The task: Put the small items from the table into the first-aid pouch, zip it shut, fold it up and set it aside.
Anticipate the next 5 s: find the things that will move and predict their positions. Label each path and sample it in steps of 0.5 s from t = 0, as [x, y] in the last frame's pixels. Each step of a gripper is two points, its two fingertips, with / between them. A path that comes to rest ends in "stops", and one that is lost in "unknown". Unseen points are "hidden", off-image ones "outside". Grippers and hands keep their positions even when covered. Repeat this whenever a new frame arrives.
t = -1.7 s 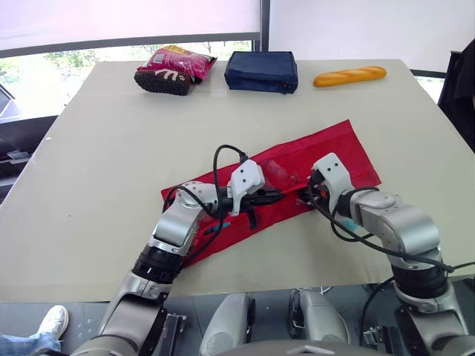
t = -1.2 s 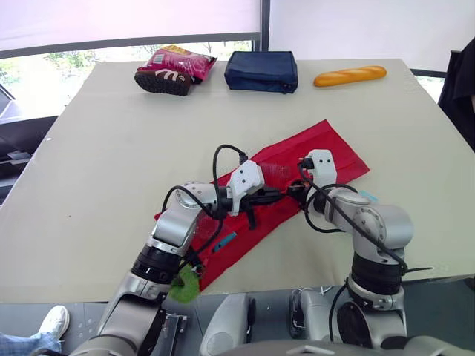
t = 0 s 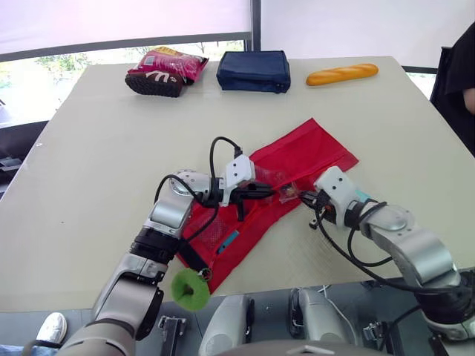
red first-aid pouch: [263, 201] [257, 192] [255, 182] [259, 185] [257, 199] [249, 192] [246, 191] stops
small clear plastic packet: [288, 191] [283, 184] [280, 179] [280, 181] [274, 187] [259, 190] stops
green plush zipper ring: [190, 289] [201, 292] [213, 293] [211, 294] [186, 287] [157, 271] [145, 264] [147, 259] [147, 255] [145, 255] [142, 256]
left gripper: [275, 190]/[275, 193] [279, 188]/[279, 191] [281, 186]/[281, 189] [279, 187]/[279, 190] [270, 190]/[270, 194] [250, 191]/[250, 195] [247, 181]/[241, 201] [269, 169]/[271, 199] [290, 163]/[294, 191] [303, 165]/[306, 184] [311, 170]/[312, 180]
right gripper: [298, 196]/[301, 193] [287, 190]/[290, 187] [281, 186]/[284, 183] [284, 186]/[287, 183] [292, 187]/[294, 184] [308, 188]/[310, 186] [308, 193]/[310, 190] [336, 201]/[338, 198] [355, 216]/[374, 198] [360, 223]/[388, 197] [358, 223]/[386, 197]

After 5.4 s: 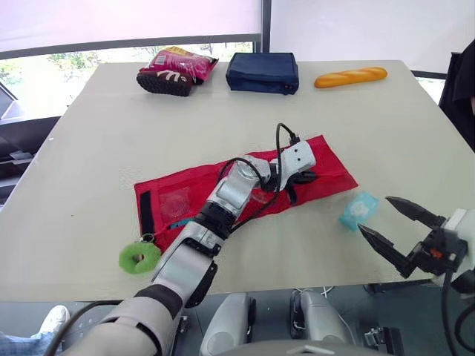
red first-aid pouch: [243, 191] [239, 194] [235, 195] [232, 194] [230, 194] [233, 195] [240, 197] [248, 199] [257, 200] [260, 203] [270, 203]
light blue tissue pack: [358, 211] [358, 211] [358, 209] [358, 205] [372, 207] [341, 196] [324, 198] [329, 188] [337, 175] [333, 175] [343, 183]
small clear plastic packet: [257, 193] [250, 196] [246, 197] [243, 196] [241, 196] [244, 197] [252, 201] [262, 205] [271, 208] [275, 209] [281, 213]
green plush zipper ring: [140, 257] [129, 254] [123, 254] [121, 256] [120, 257] [121, 255] [126, 253] [135, 253] [144, 255] [149, 256] [154, 253]
left gripper: [317, 174]/[317, 177] [312, 179]/[312, 181] [308, 178]/[308, 181] [305, 174]/[305, 176] [302, 173]/[302, 175] [307, 176]/[307, 178] [319, 182]/[319, 185] [330, 187]/[330, 190] [341, 190]/[341, 193] [339, 186]/[339, 189] [352, 195]/[352, 198]
right gripper: [357, 224]/[385, 197] [357, 223]/[389, 207] [354, 219]/[382, 208] [349, 212]/[369, 205] [369, 216]/[379, 212] [345, 209]/[353, 202] [327, 209]/[336, 201] [329, 204]/[338, 197] [334, 197]/[343, 191] [325, 202]/[346, 194] [377, 206]/[398, 196]

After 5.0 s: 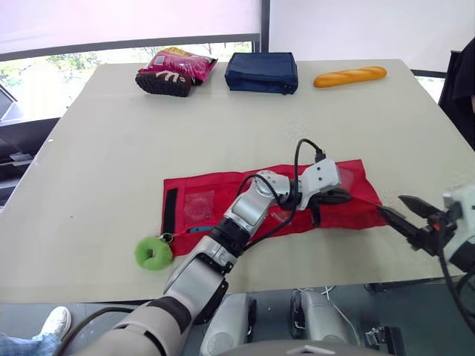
red first-aid pouch: [270, 203] [273, 204] [286, 204] [361, 208] [361, 209] [363, 210] [365, 212] [364, 210] [363, 206] [360, 201] [360, 200]
light blue tissue pack: [343, 183] [344, 185] [354, 184] [432, 193] [431, 194] [434, 196] [439, 200] [436, 198] [432, 195] [430, 192] [429, 191]
small clear plastic packet: [281, 213] [282, 215] [292, 217] [370, 222] [370, 222] [373, 223] [378, 226] [375, 224] [371, 220] [368, 216] [367, 215]
green plush zipper ring: [154, 253] [154, 252] [164, 252] [246, 243] [246, 243] [249, 242] [253, 242] [253, 241] [252, 240] stops
left gripper: [352, 195]/[352, 198] [327, 182]/[329, 224] [247, 173]/[248, 211] [243, 173]/[241, 214] [232, 180]/[241, 209] [245, 188]/[254, 206] [273, 198]/[276, 202] [275, 199]/[277, 201] [272, 197]/[274, 199] [272, 193]/[273, 195] [272, 192]/[273, 194]
right gripper: [377, 206]/[398, 196] [371, 222]/[390, 218] [387, 213]/[392, 210] [466, 225]/[471, 221] [422, 224]/[442, 205] [385, 226]/[409, 195] [352, 230]/[373, 191] [337, 240]/[355, 196] [311, 250]/[324, 206] [258, 255]/[269, 219] [249, 258]/[257, 222]

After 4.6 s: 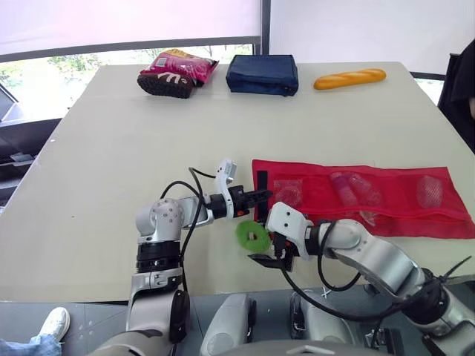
red first-aid pouch: [360, 200] [360, 200] [360, 200] [360, 200] [356, 199] [349, 198] [335, 200] [321, 202] [312, 202] [303, 202] [297, 200]
light blue tissue pack: [429, 191] [429, 191] [429, 191] [429, 191] [425, 189] [416, 185] [405, 184] [394, 186] [386, 191] [377, 194] [372, 193]
small clear plastic packet: [367, 215] [367, 215] [367, 215] [367, 215] hidden hidden hidden [337, 202] [325, 203] [314, 204] [309, 203]
green plush zipper ring: [253, 237] [253, 237] [253, 237] [252, 234] [259, 219] [296, 202] [366, 201] [419, 209] [429, 215] [435, 220] [430, 221]
left gripper: [272, 192]/[273, 194] [272, 192]/[273, 194] [272, 192]/[273, 194] [271, 192]/[273, 194] [267, 190]/[269, 193] [260, 193]/[262, 195] [248, 198]/[249, 200] [234, 200]/[235, 202] [223, 196]/[224, 198] [216, 191]/[216, 196] [222, 177]/[222, 195]
right gripper: [247, 256]/[258, 221] [250, 258]/[257, 223] [252, 261]/[256, 224] [254, 250]/[255, 229] [262, 224]/[264, 218] [300, 205]/[303, 199] [370, 204]/[374, 200] [429, 212]/[432, 206] [451, 216]/[453, 207] [463, 220]/[466, 209] [431, 222]/[441, 217]

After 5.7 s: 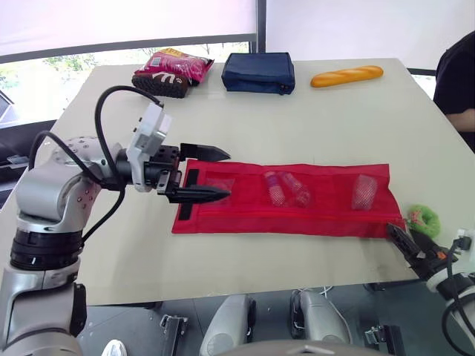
red first-aid pouch: [289, 199] [296, 193] [303, 188] [276, 190] [256, 193] [256, 193] [258, 193] [260, 193] [254, 193] [254, 194] [265, 195]
light blue tissue pack: [364, 192] [364, 178] [363, 163] hidden hidden hidden hidden hidden hidden hidden hidden
small clear plastic packet: [301, 201] [308, 197] [315, 192] hidden hidden hidden hidden hidden hidden hidden hidden
green plush zipper ring: [423, 222] [426, 201] [429, 180] [343, 182] [278, 216] [274, 233] [275, 232] [275, 231] [272, 231] [272, 231] [277, 236]
left gripper: [231, 157]/[231, 194] [232, 160]/[230, 200] [233, 163]/[230, 207] [226, 160]/[224, 206] [222, 159]/[220, 206] [226, 157]/[223, 204] [232, 154]/[229, 201] [241, 156]/[236, 202] stops
right gripper: [387, 224]/[407, 228] [393, 202]/[407, 202] [400, 180]/[407, 177] [327, 189]/[332, 183] [307, 195]/[321, 182] [321, 184]/[332, 173] [324, 181]/[329, 176] [347, 191]/[357, 187] [324, 195]/[330, 190] [317, 194]/[332, 185] [330, 207]/[340, 200]

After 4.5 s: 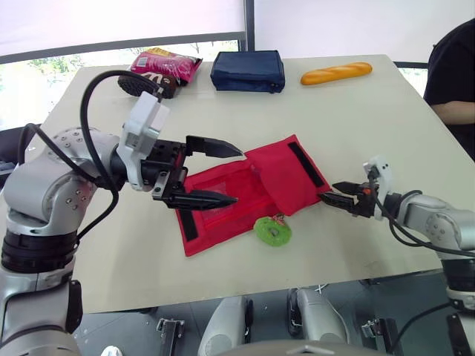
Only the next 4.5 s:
red first-aid pouch: [254, 194] [265, 195] [276, 196] [281, 197] [283, 198] [284, 198] [285, 198] [265, 198] [247, 195] [259, 192]
green plush zipper ring: [272, 231] [277, 236] [281, 242] [284, 244] [286, 246] [286, 246] [286, 246] [278, 250] [271, 254] [273, 256]
left gripper: [243, 154]/[238, 200] [242, 155]/[236, 201] [241, 156]/[234, 202] [234, 158]/[232, 201] [227, 162]/[231, 200] [225, 177]/[226, 202] [223, 191]/[222, 204] [204, 194]/[201, 200] [194, 180]/[190, 186] [228, 169]/[224, 174]
right gripper: [317, 194]/[332, 185] [330, 207]/[340, 200] [344, 221]/[349, 216] [351, 205]/[354, 201] [353, 189]/[356, 182] [340, 194]/[347, 174] [326, 199]/[337, 166] [316, 203]/[329, 161] [299, 198]/[305, 179] [283, 195]/[286, 192]

